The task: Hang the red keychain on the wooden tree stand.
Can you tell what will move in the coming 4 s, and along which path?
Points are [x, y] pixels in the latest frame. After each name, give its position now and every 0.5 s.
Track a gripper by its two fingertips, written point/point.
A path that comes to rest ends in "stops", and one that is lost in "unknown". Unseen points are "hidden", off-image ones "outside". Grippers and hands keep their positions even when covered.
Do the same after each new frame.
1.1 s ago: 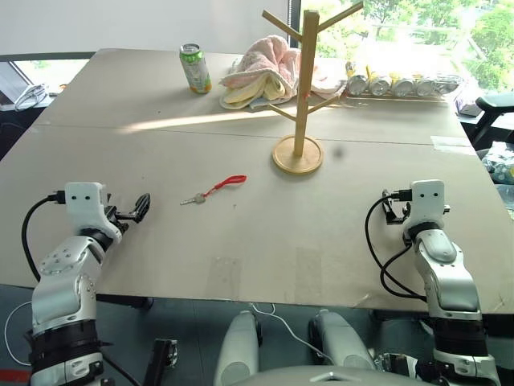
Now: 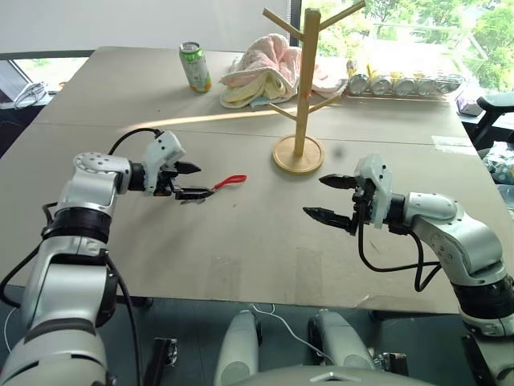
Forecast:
red keychain with key: [214, 189] [215, 187] [224, 175] [246, 149] [268, 123] [285, 114] [295, 110] [297, 113] [293, 117]
left gripper: [214, 192]/[201, 170] [223, 184]/[215, 172] [235, 169]/[232, 165] [253, 142]/[250, 137] [271, 114]/[269, 110] [290, 106]/[287, 102] [297, 105]/[295, 101] [299, 108]/[296, 100] [298, 113]/[292, 94]
right gripper: [303, 209]/[319, 179] [300, 206]/[318, 176] [301, 195]/[322, 165] [308, 171]/[335, 142] [314, 147]/[347, 119] [319, 136]/[355, 109] [324, 135]/[362, 109] [327, 134]/[366, 109] [328, 134]/[366, 109]

